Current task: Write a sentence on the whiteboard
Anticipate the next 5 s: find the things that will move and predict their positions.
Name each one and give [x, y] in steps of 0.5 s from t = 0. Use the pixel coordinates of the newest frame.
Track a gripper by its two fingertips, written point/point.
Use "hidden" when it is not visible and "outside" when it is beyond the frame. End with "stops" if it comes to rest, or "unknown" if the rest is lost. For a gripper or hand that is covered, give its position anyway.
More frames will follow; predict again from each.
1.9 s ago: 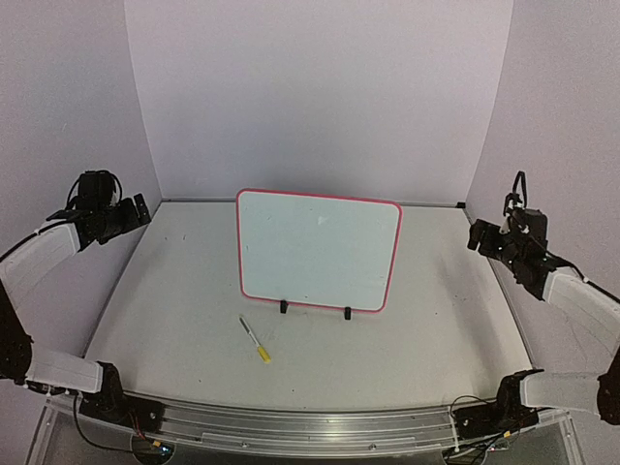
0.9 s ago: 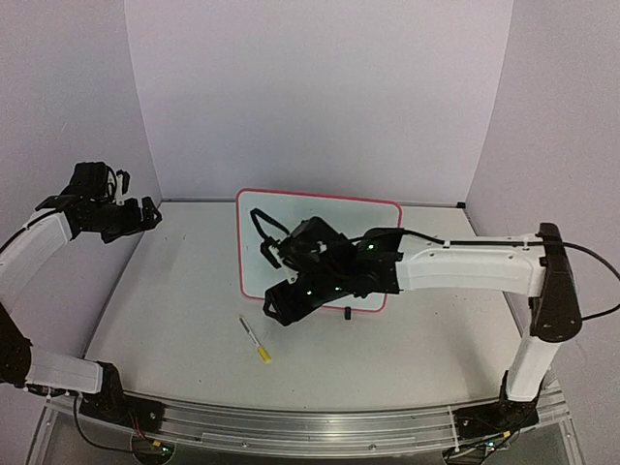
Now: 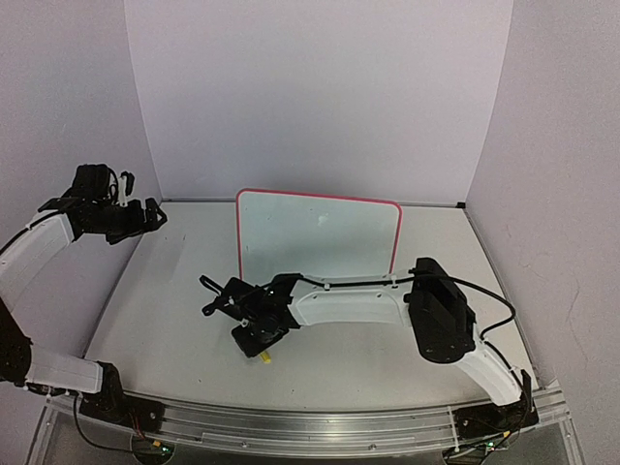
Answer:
white marker pen: hidden hidden [252, 190] [253, 197] [258, 194] [266, 193] [278, 221] [304, 283] [314, 291] [316, 298] [316, 304]
yellow marker cap: [263, 354] [263, 320] hidden hidden hidden [260, 231] [261, 253] [276, 306] [285, 312] [287, 317] [287, 322]
left gripper: [167, 219]/[164, 216] [187, 216]/[184, 214] [205, 216]/[202, 213] [240, 241]/[236, 235] [256, 242]/[251, 236] [263, 241]/[259, 237] [264, 263]/[261, 258] [274, 316]/[274, 311] [283, 322]/[283, 317] [285, 326]/[285, 322] [283, 331]/[284, 326]
right gripper: [248, 343]/[258, 338] [249, 311]/[256, 308] [248, 250]/[254, 247] [249, 220]/[255, 217] [253, 215]/[259, 213] [260, 216]/[267, 213] [289, 214]/[294, 209] [310, 251]/[312, 246] [298, 287]/[297, 280] [298, 296]/[296, 290] [299, 304]/[296, 298]

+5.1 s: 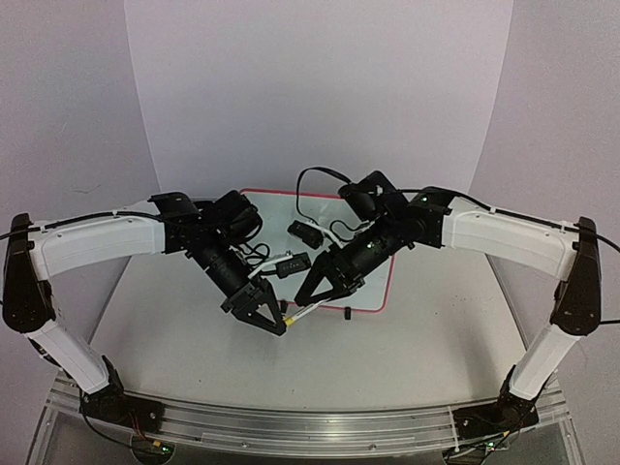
white marker pen: [316, 305] [313, 311] [314, 309] [315, 299] [315, 298] [313, 303] [319, 298] [350, 270] [377, 256] [390, 233] [377, 243]
yellow marker cap: [287, 323] [284, 325] [284, 325] [287, 318] [288, 317] [285, 321] [284, 322] [276, 317] [245, 308] [231, 313] hidden
left gripper: [283, 332]/[284, 327] [280, 335]/[281, 330] [280, 334]/[281, 330] [284, 327]/[285, 322] [285, 328]/[285, 323] [281, 331]/[282, 326] [280, 332]/[281, 327] [273, 327]/[273, 322] [246, 317]/[243, 314] [232, 320]/[228, 318] [230, 323]/[225, 322]
right gripper: [299, 305]/[296, 299] [299, 313]/[296, 307] [300, 319]/[297, 313] [297, 309]/[294, 303] [298, 307]/[295, 301] [300, 314]/[297, 308] [311, 308]/[308, 302] [350, 274]/[348, 269] [374, 259]/[375, 254] [386, 237]/[387, 232] [371, 247]/[372, 243]

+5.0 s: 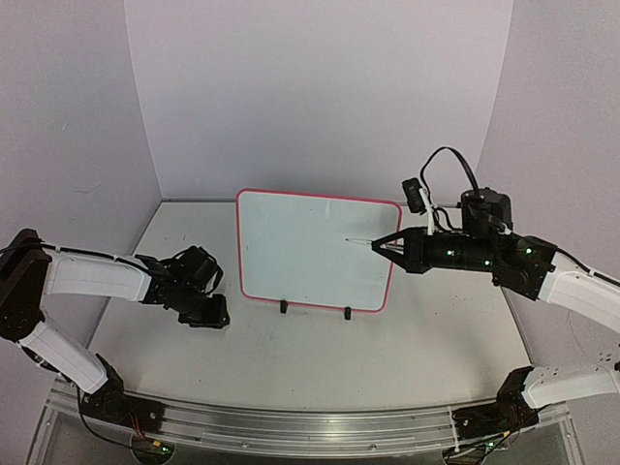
white marker pen: [377, 243] [373, 247] [370, 249] [362, 253] [353, 253] [346, 253] [344, 254] [343, 254] [338, 254] [330, 252] [310, 251]
left gripper: [230, 323]/[225, 322] [236, 313]/[226, 311] [234, 278]/[229, 274] [229, 235]/[225, 230] [238, 212]/[233, 207] [239, 209]/[237, 206] [241, 216]/[239, 213] [242, 224]/[240, 220] [244, 228]/[240, 224] [239, 212]/[236, 206] [247, 213]/[243, 208]
right gripper: [371, 247]/[372, 243] [368, 251]/[369, 246] [365, 252]/[366, 248] [358, 257]/[359, 253] [349, 256]/[350, 252] [343, 257]/[344, 252] [341, 257]/[342, 253] [339, 258]/[340, 253] [334, 258]/[335, 253] [327, 256]/[328, 251] [307, 255]/[308, 250]

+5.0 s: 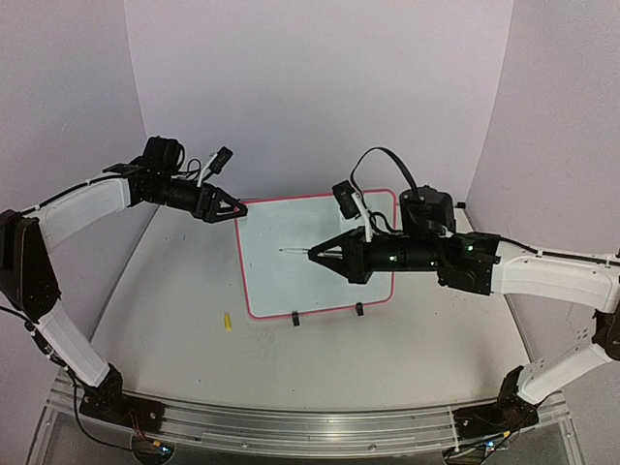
white marker pen: [311, 252] [294, 243] [274, 230] [270, 225] [267, 219] [267, 222] [269, 228] [270, 233] [271, 228] [273, 226] [278, 222]
left gripper: [247, 213]/[243, 207] [244, 218]/[241, 214] [240, 221]/[239, 218] stops
right gripper: [308, 256]/[309, 251] [291, 246]/[292, 242] [271, 234]/[272, 229] [266, 229]/[267, 224] [263, 223]/[264, 218] [263, 226]/[264, 221] [264, 232]/[265, 227] [265, 237]/[266, 232] [266, 232]/[267, 227] [269, 230]/[270, 225] [273, 226]/[274, 221]

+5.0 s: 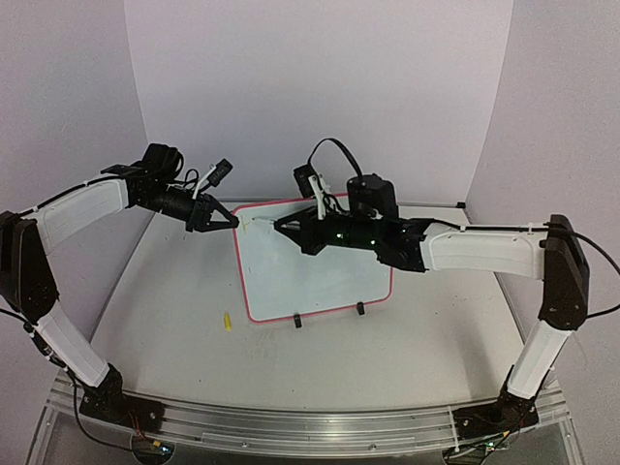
white marker pen: [278, 223] [276, 212] [274, 215] [276, 227] [279, 236] [285, 233] [288, 224] [284, 225] [281, 225] stops
right gripper: [273, 227]/[274, 222] [271, 215]/[272, 211] [270, 219]/[271, 214] [271, 231]/[272, 226] [274, 240]/[275, 236] [280, 236]/[281, 233] [283, 227]/[284, 223] [279, 228]/[280, 224] [276, 229]/[277, 224] [276, 232]/[277, 227] [278, 234]/[279, 229]

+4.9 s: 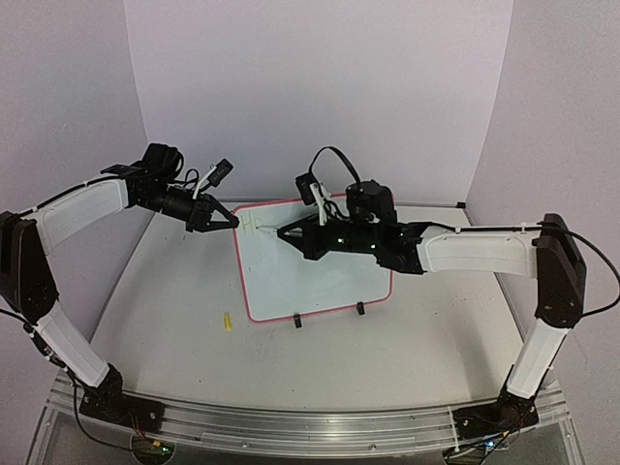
white marker pen: [281, 231] [284, 229] [286, 225] [290, 220] [290, 223] [289, 222] [291, 240] [286, 237] [288, 228] stops
right gripper: [277, 234]/[278, 230] [280, 232]/[281, 228] [282, 229]/[283, 224] [285, 224]/[286, 219] [286, 227]/[287, 222] [285, 225]/[286, 221] [286, 244]/[287, 239] [282, 241]/[283, 236] [283, 231]/[284, 227] [283, 227]/[284, 222] [288, 229]/[288, 224]

